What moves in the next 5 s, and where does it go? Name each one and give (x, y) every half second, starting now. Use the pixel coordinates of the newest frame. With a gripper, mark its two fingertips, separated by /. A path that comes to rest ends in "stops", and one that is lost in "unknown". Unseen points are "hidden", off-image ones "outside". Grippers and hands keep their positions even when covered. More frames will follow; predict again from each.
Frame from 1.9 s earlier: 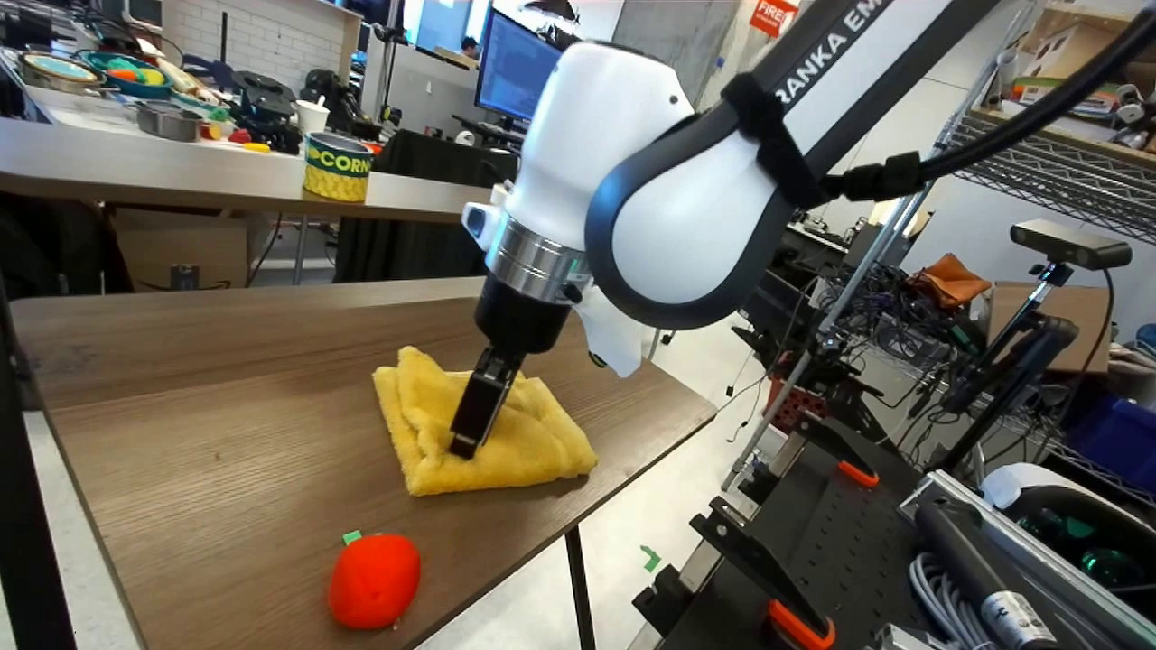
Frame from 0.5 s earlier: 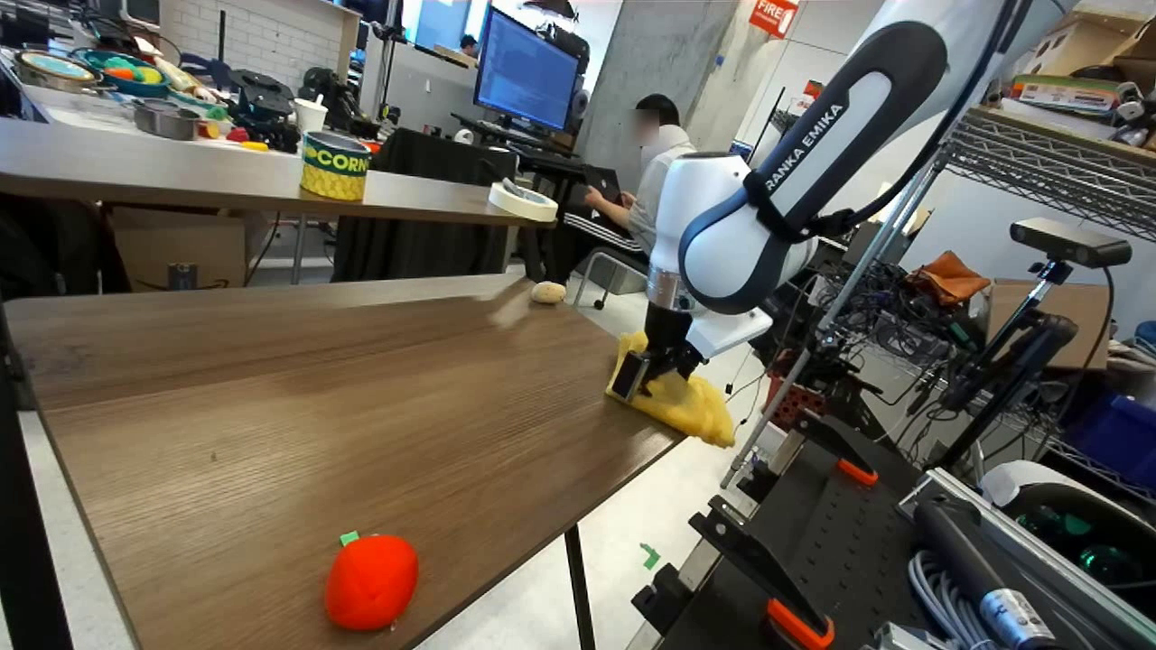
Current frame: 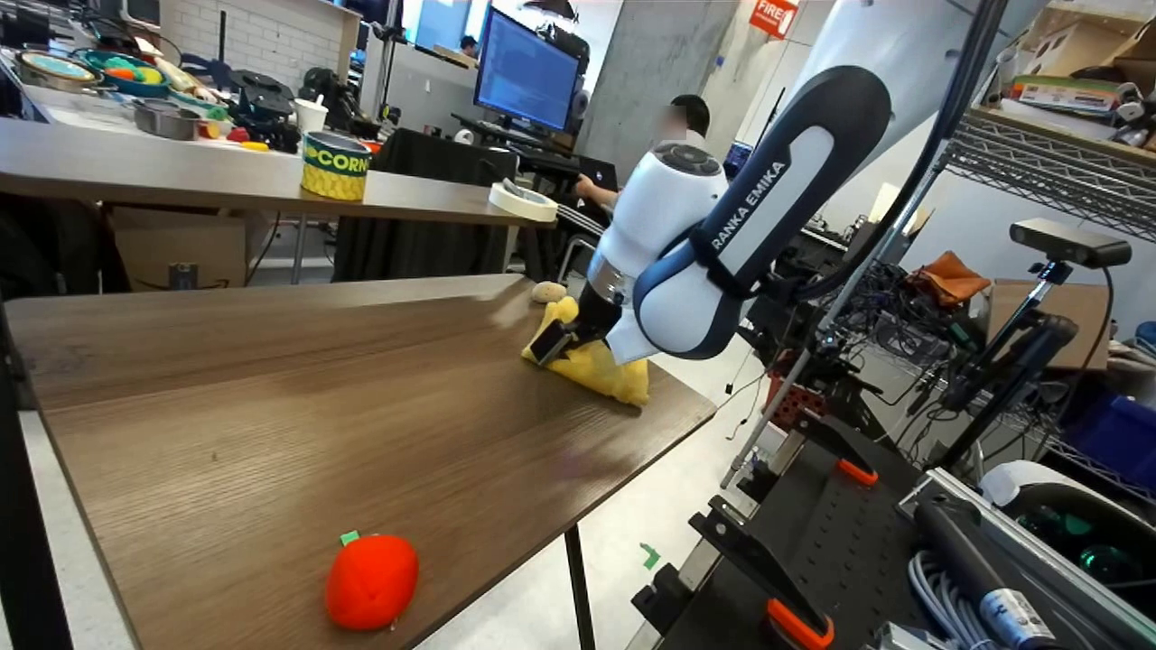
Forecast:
yellow folded towel: (587, 356) (471, 354) (401, 378) stops
red plush tomato: (372, 580) (372, 580) (372, 580) (372, 580) (372, 580) (372, 580) (382, 546) (419, 419) (499, 322) (587, 314) (596, 331)
gripper: (600, 353)/(553, 369) (487, 353)/(431, 379) (426, 352)/(369, 391) (362, 320)/(305, 381) (304, 426)/(249, 535) (360, 508)/(333, 625) (371, 552)/(360, 617) (358, 439)/(344, 465) (504, 317)/(493, 327) (595, 310)/(582, 315) (604, 339)/(588, 342)

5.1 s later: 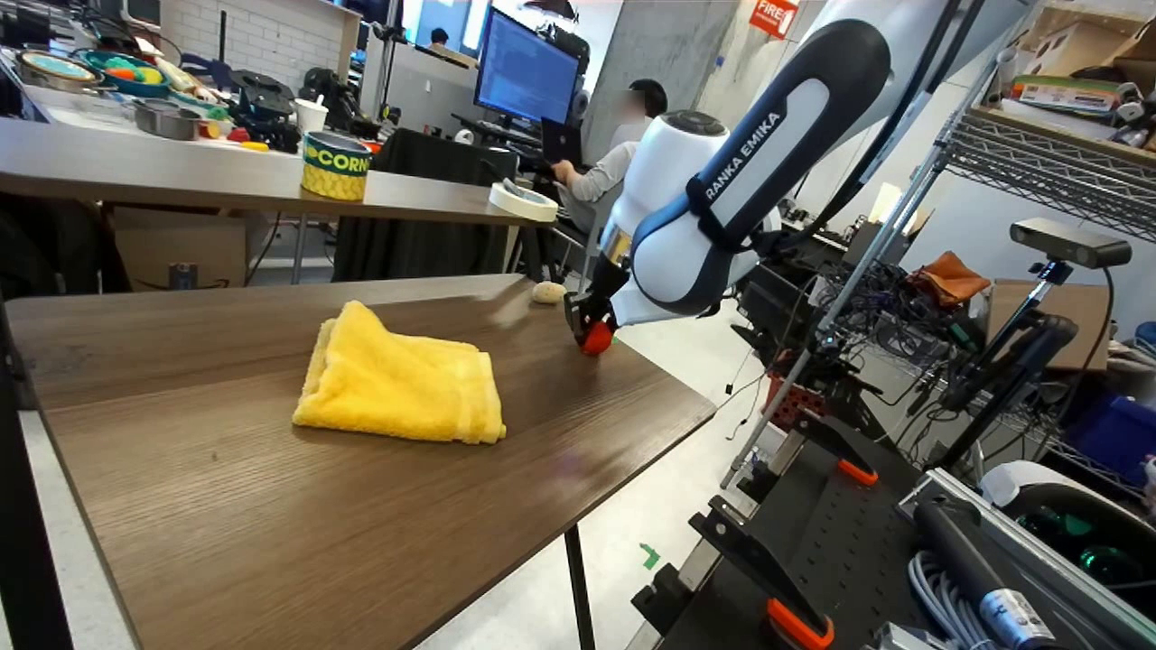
yellow folded towel: (397, 381) (397, 381) (397, 381) (397, 381) (397, 381) (397, 381) (402, 380) (469, 369) (531, 333) (397, 346) (278, 382)
red plush tomato: (594, 336) (593, 335) (592, 334) (591, 334) (591, 334) hidden hidden hidden hidden hidden (665, 521)
gripper: (604, 337)/(581, 341) (600, 279)/(547, 283) (519, 224)/(455, 217) (473, 238)/(402, 232) (467, 319)/(394, 328) (453, 382)/(379, 403) (448, 389)/(374, 411) (515, 397)/(452, 412) (565, 352)/(512, 346) (444, 367)/(372, 369) (334, 405)/(231, 424)

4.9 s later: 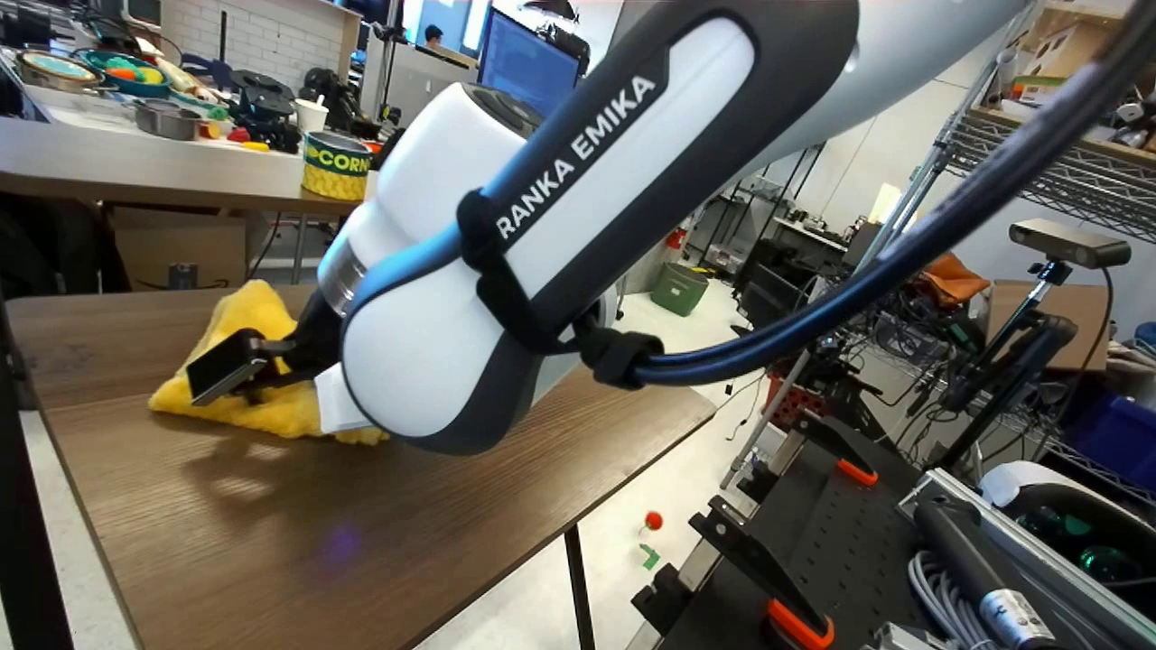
yellow folded towel: (267, 372) (346, 396) (531, 375) (532, 396) (408, 483) (359, 518) (501, 423) (613, 385) (645, 377) (614, 356) (550, 357)
red plush tomato: (652, 522) (698, 513) (723, 492) stops
gripper: (345, 396)/(245, 408) (409, 423)/(329, 447) (582, 401)/(532, 415) (571, 407)/(526, 435) (465, 472)/(414, 542) (423, 517)/(380, 615) (548, 424)/(515, 469) (647, 398)/(611, 426) (682, 399)/(635, 412) (625, 378)/(572, 380) (628, 363)/(577, 361)

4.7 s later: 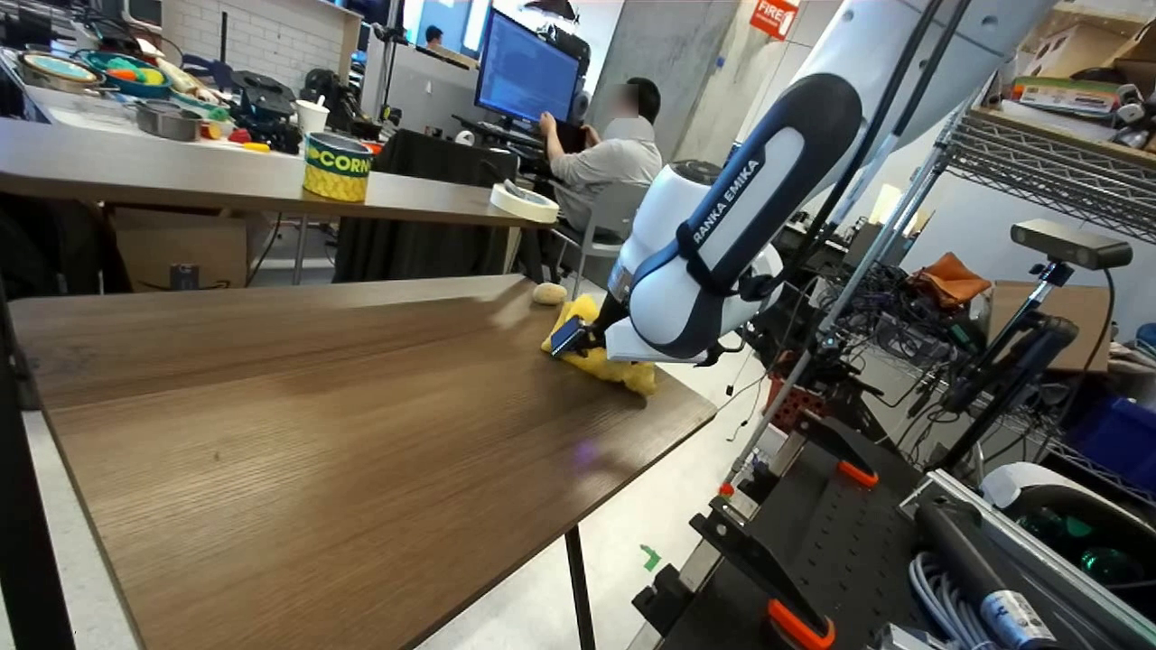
yellow folded towel: (600, 347) (525, 362) (450, 377) (489, 367) (527, 356) (396, 377) (302, 376) (384, 345) (466, 314) (328, 433) (232, 527)
gripper: (624, 369)/(573, 369) (610, 362)/(559, 362) (486, 403)/(417, 414) (517, 397)/(456, 401) (556, 385)/(501, 388) (440, 405)/(368, 427) (365, 401)/(278, 431) (408, 359)/(334, 374) (500, 338)/(444, 347) (424, 382)/(357, 418) (321, 540)/outside

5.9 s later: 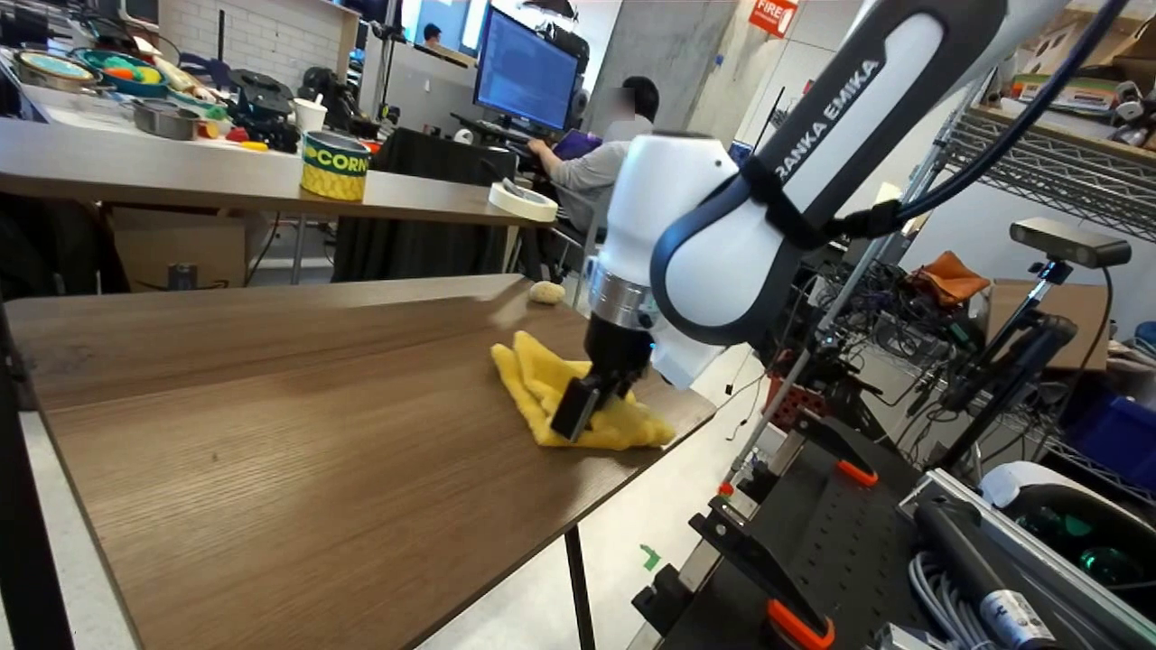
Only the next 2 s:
yellow folded towel: (576, 397) (659, 385) (610, 386) (490, 434) (468, 417)
gripper: (610, 414)/(574, 448) (692, 402)/(652, 423) (642, 409)/(595, 430) (533, 453)/(474, 496) (505, 356)/(443, 378)

